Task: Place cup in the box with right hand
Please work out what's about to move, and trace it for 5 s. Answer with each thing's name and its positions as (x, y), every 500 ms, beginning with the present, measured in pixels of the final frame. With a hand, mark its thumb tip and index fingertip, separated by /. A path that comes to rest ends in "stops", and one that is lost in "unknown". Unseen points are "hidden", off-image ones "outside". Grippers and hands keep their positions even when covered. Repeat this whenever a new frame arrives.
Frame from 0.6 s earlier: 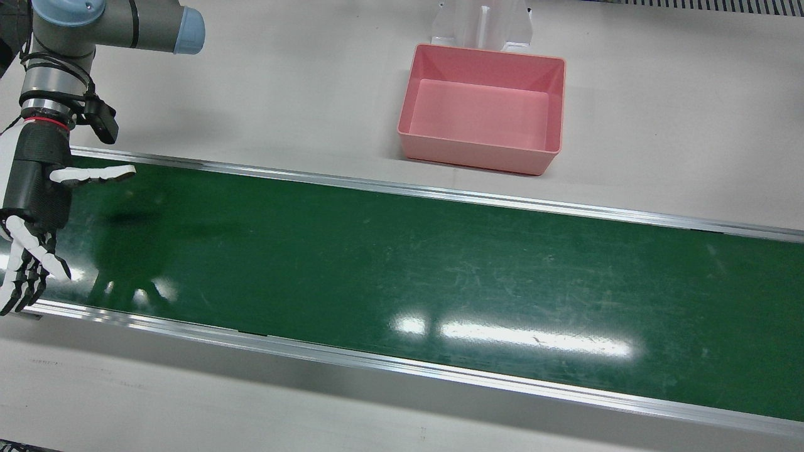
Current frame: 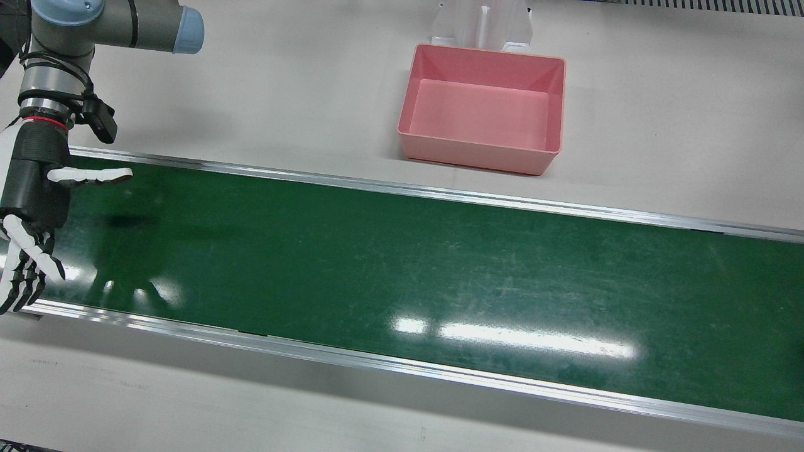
light blue cup: hidden hidden (622, 313) (557, 303) (459, 289) (361, 274) (271, 262) (186, 250) (115, 237) (80, 220) (33, 139)
robot hand: (132, 172)/(63, 279) (131, 181)/(63, 281) (130, 189)/(64, 283) (132, 194)/(67, 287) (135, 198)/(72, 291) (138, 201)/(76, 295) (147, 201)/(88, 297) (159, 200)/(103, 297) (160, 204)/(110, 287) (132, 221)/(95, 248) (79, 147)/(35, 163)

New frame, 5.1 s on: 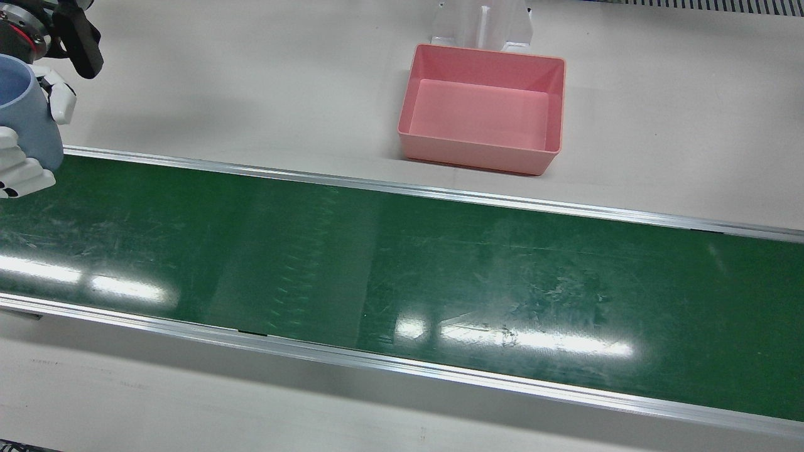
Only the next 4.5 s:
light blue cup: (19, 113) (155, 87) (291, 61) (427, 35) (436, 60) (439, 87) (443, 108) (447, 96) (450, 90) (453, 85)
robot hand: (63, 122)/(16, 137) (179, 86)/(166, 105) (296, 50)/(315, 73) (412, 14)/(464, 41) (445, 28)/(473, 65) (475, 44)/(476, 90) (496, 60)/(473, 114) (469, 71)/(434, 129) (299, 82)/(251, 146) (127, 93)/(65, 163)

